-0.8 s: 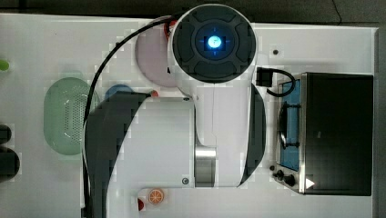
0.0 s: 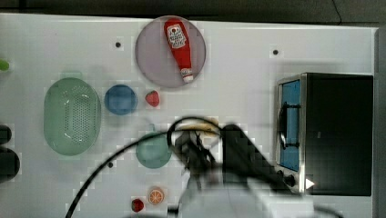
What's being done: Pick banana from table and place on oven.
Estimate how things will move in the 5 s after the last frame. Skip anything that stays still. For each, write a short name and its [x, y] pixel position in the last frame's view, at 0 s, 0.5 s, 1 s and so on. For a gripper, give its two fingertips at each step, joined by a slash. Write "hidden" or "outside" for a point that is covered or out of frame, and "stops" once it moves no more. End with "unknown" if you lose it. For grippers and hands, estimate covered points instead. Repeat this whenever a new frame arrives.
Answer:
peeled toy banana: [199, 129] hidden hidden [199, 129] hidden hidden hidden [208, 124] [238, 107] [265, 119] [357, 140]
gripper: [226, 182]/[195, 143] [216, 141]/[195, 114] [218, 137]/[202, 114] [212, 139]/[196, 119] [206, 142]/[191, 123] [204, 137]/[197, 128] [204, 135]/[199, 127] [207, 138]/[200, 129] [237, 115]/[229, 102] [287, 135]/[280, 123] [357, 154]/[349, 146]

